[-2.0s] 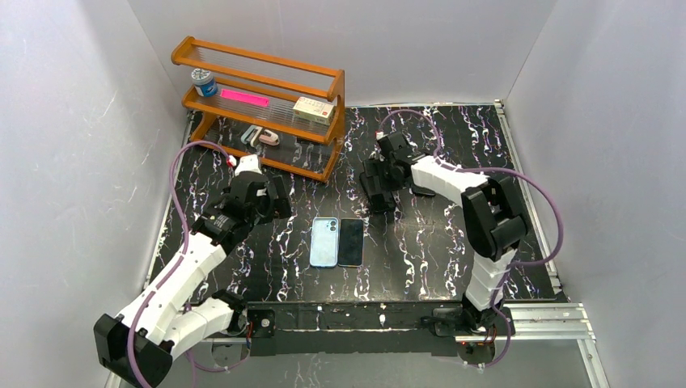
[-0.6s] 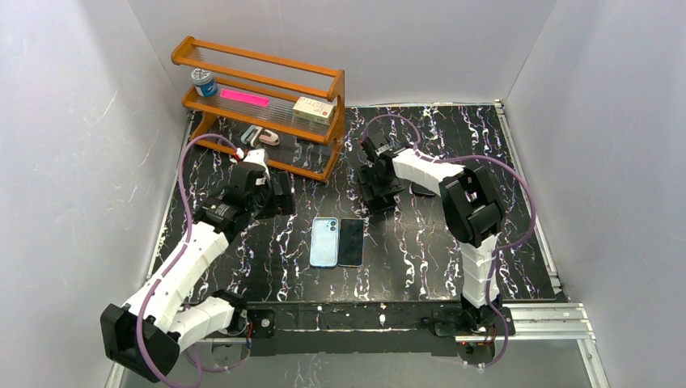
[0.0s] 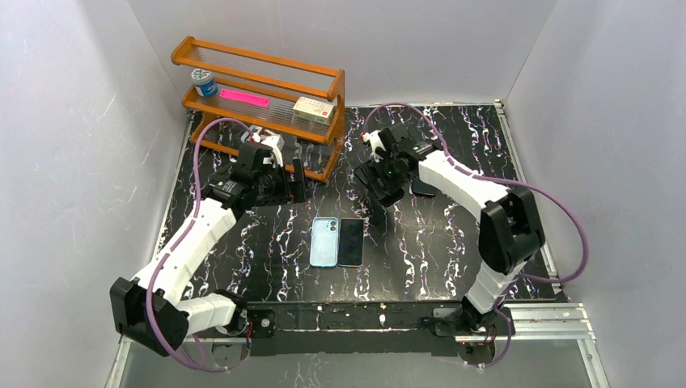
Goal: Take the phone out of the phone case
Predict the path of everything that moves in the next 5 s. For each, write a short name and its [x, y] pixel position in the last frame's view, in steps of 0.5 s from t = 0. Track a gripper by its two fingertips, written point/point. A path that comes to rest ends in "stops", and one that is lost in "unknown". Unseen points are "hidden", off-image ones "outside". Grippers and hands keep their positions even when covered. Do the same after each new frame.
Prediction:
dark blue-edged phone: [379, 184] [361, 207] [343, 211] [331, 213] [326, 213] [320, 211] [313, 202] [313, 187] [316, 177] [320, 171] [330, 166]
black phone case: [379, 184] [361, 207] [343, 211] [331, 213] [326, 213] [320, 211] [313, 202] [313, 187] [316, 177] [320, 171] [330, 166]
left gripper: [305, 199]/[299, 162] [324, 191]/[314, 153] [326, 198]/[319, 166] [326, 203]/[321, 180] [323, 208]/[321, 194] [322, 212]/[318, 203] [316, 204]/[312, 196] [316, 191]/[312, 184] [318, 179]/[314, 176] [320, 172]/[315, 169] [322, 160]/[318, 158]
right gripper: [369, 191]/[390, 180] [361, 215]/[366, 198] [348, 221]/[347, 201] [339, 223]/[335, 201] [341, 227]/[338, 197] [353, 230]/[352, 186] [353, 211]/[370, 181] [342, 195]/[353, 186] [332, 192]/[339, 187] [328, 189]/[334, 185] [334, 187]/[340, 184]

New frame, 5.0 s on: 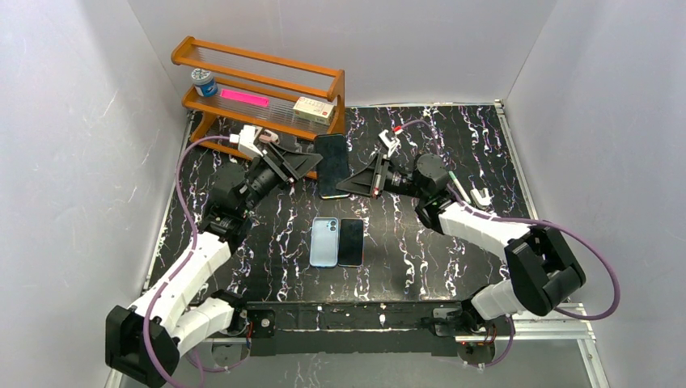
dark blue-edged phone: [332, 166] [329, 174] [327, 174] [317, 169] [311, 166] [310, 164] [308, 161] [302, 153] [307, 162] [320, 169] [329, 175]
black phone case: [332, 166] [329, 174] [327, 174] [317, 169] [311, 166] [310, 164] [308, 161] [302, 153] [307, 162] [320, 169] [329, 175]
left gripper: [323, 158]/[318, 156] [333, 161]/[328, 158] [331, 161]/[326, 158] [317, 156]/[312, 154] [308, 153]/[303, 152] [306, 152]/[301, 151] [304, 149]/[299, 148] [298, 140]/[294, 140] [302, 147]/[297, 147] [315, 156]/[310, 154] [331, 163]/[326, 160]
right gripper: [337, 187]/[342, 183] [339, 193]/[343, 189] [337, 193]/[342, 189] [335, 194]/[340, 190] [326, 196]/[332, 191] [320, 191]/[326, 187] [317, 190]/[324, 185] [314, 184]/[322, 179] [317, 194]/[327, 185] [336, 210]/[344, 189] [354, 213]/[359, 191]

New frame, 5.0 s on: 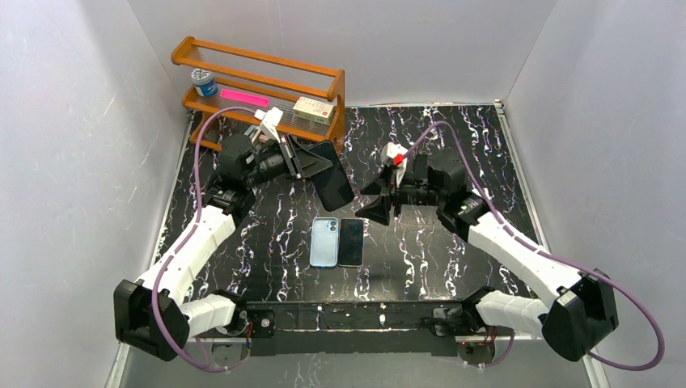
left gripper: [332, 164]/[327, 161] [336, 169]/[331, 165] [336, 172]/[331, 168] [336, 171]/[330, 166] [339, 175]/[333, 170] [336, 173]/[330, 168] [335, 169]/[330, 165] [334, 173]/[328, 168] [333, 176]/[328, 171] stops
right gripper: [356, 213]/[360, 191] [349, 213]/[352, 197] [347, 211]/[350, 200] [348, 210]/[350, 200] [349, 198]/[349, 189] [348, 206]/[348, 192] [346, 218]/[348, 198] [342, 217]/[346, 201] [341, 217]/[344, 203] stops

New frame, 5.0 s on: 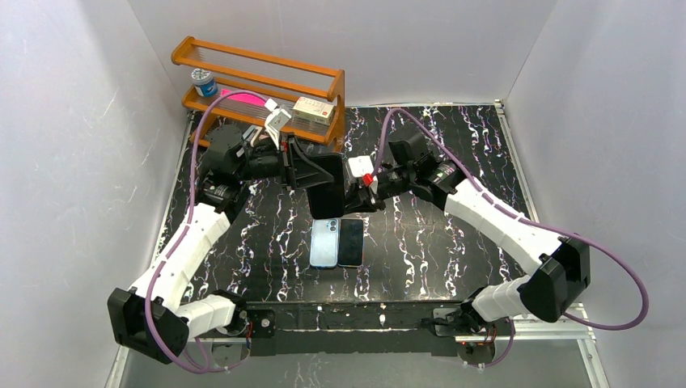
dark blue-edged phone: [325, 185] [325, 186] [327, 181] [330, 177] [333, 172] [333, 168] [337, 170] [346, 168] [354, 162] [358, 154] [358, 151]
black phone case: [325, 185] [325, 186] [327, 181] [330, 177] [333, 172] [333, 168] [337, 170] [346, 168] [354, 162] [358, 154] [357, 151]
left gripper: [333, 179]/[328, 175] [333, 178]/[328, 173] [334, 172]/[328, 168] [334, 165]/[329, 162] [334, 159]/[329, 157] [334, 156]/[329, 153] [339, 158]/[333, 155] [347, 167]/[341, 162] [349, 174]/[342, 169] [342, 177]/[336, 173] [342, 178]/[336, 174]
right gripper: [342, 211]/[343, 199] [343, 208]/[343, 195] [345, 205]/[346, 194] [348, 202]/[351, 195] [350, 199]/[357, 195] [348, 195]/[355, 191] [348, 193]/[354, 189] [350, 190]/[355, 185] [354, 183]/[359, 179] [357, 174]/[362, 171] [356, 171]/[362, 168]

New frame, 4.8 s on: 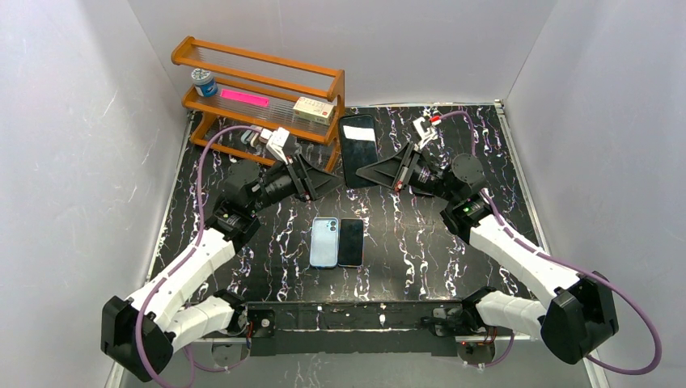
dark blue-edged phone: [359, 151] [357, 151] [356, 161] [355, 170] [373, 204] [379, 230] [379, 242] stops
black phone case: [358, 151] [356, 150] [347, 142] [339, 134] [310, 176] [298, 222] [296, 238] stops
left gripper: [342, 179]/[336, 175] [342, 177]/[337, 173] [338, 168]/[333, 164] [335, 160]/[330, 155] [308, 197]/[302, 189] [293, 237]/[292, 227] [292, 253]/[291, 242] [292, 256]/[290, 244] [292, 254]/[289, 240] [295, 248]/[290, 227] [300, 241]/[293, 210]
right gripper: [356, 171]/[362, 168] [355, 170]/[361, 167] [355, 180]/[361, 176] [355, 189]/[360, 185] [372, 220]/[379, 214] [377, 246]/[383, 240] [378, 255]/[384, 248] [380, 258]/[385, 248] [378, 258]/[386, 241] [376, 258]/[387, 226] [378, 254]/[389, 217]

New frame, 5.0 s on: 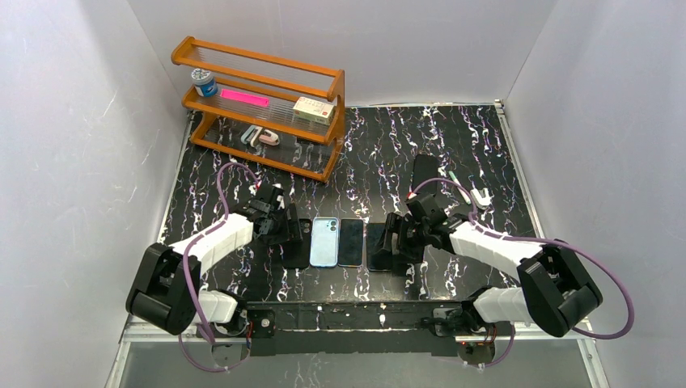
black phone in dark case: [426, 175] [426, 175] [426, 175] [426, 175] [426, 175] [423, 176] [421, 178] [410, 182] [383, 191] [346, 210] [326, 209]
left gripper: [300, 240]/[294, 208] [297, 232]/[289, 198] [287, 225]/[278, 190] [277, 229]/[266, 193] [269, 232]/[256, 196] [272, 231]/[260, 195] [275, 230]/[263, 195] [285, 223]/[271, 189] [305, 205]/[284, 175] [318, 190]/[289, 163] [320, 194]/[293, 163]
right gripper: [378, 254]/[389, 217] [374, 247]/[378, 211] [380, 238]/[380, 205] [398, 200]/[412, 186] [411, 168]/[438, 170] [409, 171]/[436, 174] [408, 173]/[434, 177] [399, 178]/[421, 177] [375, 187]/[387, 172] [337, 208]/[342, 188] [326, 212]/[325, 191]

